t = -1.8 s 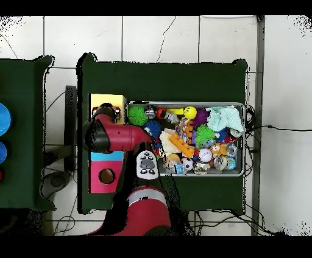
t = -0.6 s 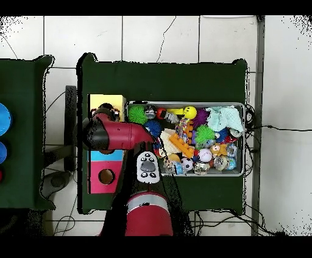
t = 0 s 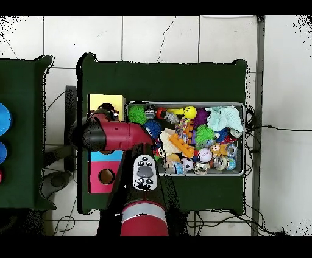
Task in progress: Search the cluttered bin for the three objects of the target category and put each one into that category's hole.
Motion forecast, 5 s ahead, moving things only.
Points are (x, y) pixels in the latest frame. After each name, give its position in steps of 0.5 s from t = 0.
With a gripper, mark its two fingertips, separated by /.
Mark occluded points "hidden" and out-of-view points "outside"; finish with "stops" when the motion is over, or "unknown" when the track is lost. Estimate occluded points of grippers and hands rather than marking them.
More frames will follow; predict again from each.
gripper: (105, 109)/(113, 108) (104, 110)/(113, 109) (104, 110)/(113, 109) (104, 110)/(113, 109) (104, 110)/(113, 110) (104, 111)/(113, 110) (104, 111)/(113, 110) (104, 112)/(112, 111) (104, 113)/(112, 112) (107, 114)/(108, 114) (107, 113)/(107, 113)

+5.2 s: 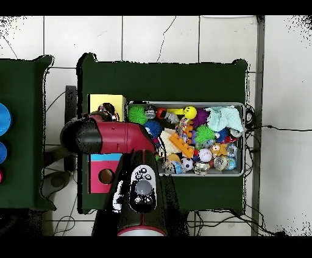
gripper: (108, 114)/(108, 114) (102, 116)/(113, 115) (103, 117)/(113, 117) (102, 117)/(113, 116) (101, 116)/(112, 116) (101, 117)/(110, 117) (104, 117)/(104, 117) (102, 117)/(106, 117) (98, 117)/(109, 117) stops

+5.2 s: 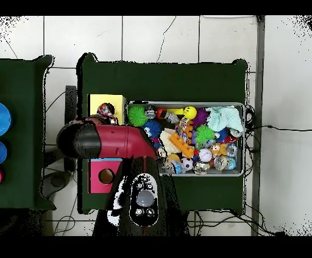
gripper: (100, 118)/(111, 117) (105, 118)/(105, 118) (105, 119)/(105, 119) (107, 120)/(107, 120) (104, 115)/(104, 115) (104, 114)/(104, 114) (107, 109)/(107, 109) (109, 106)/(109, 106) (109, 105)/(109, 105) (106, 103)/(113, 103) (106, 103)/(113, 103)

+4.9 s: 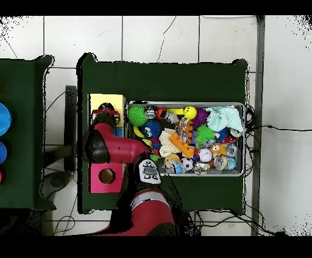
gripper: (106, 103)/(113, 103) (104, 107)/(112, 108) (103, 112)/(111, 113) (103, 112)/(111, 114) (102, 113)/(111, 114) (102, 115)/(111, 116) (104, 119)/(104, 119) (100, 123)/(100, 123) (100, 123)/(100, 123) (100, 123)/(100, 123) (94, 130)/(94, 130)

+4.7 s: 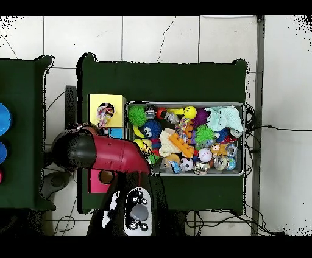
gripper: (97, 126)/(97, 126) (92, 130)/(92, 130) (94, 129)/(94, 129) (105, 126)/(105, 126) (110, 127)/(110, 127) (109, 127)/(109, 127) (107, 127)/(107, 127) (100, 128)/(100, 128) (87, 133)/(87, 133) (84, 134)/(84, 134) (88, 129)/(88, 129)

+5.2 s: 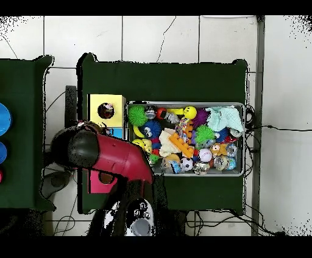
gripper: (98, 124)/(98, 124) (128, 118)/(128, 118) (135, 120)/(135, 120) (136, 118)/(136, 118) (157, 118)/(157, 118) (176, 124)/(176, 124) (172, 130)/(172, 130) (167, 136)/(167, 136) (167, 137)/(167, 137) (168, 136)/(168, 136) (165, 138)/(165, 138)

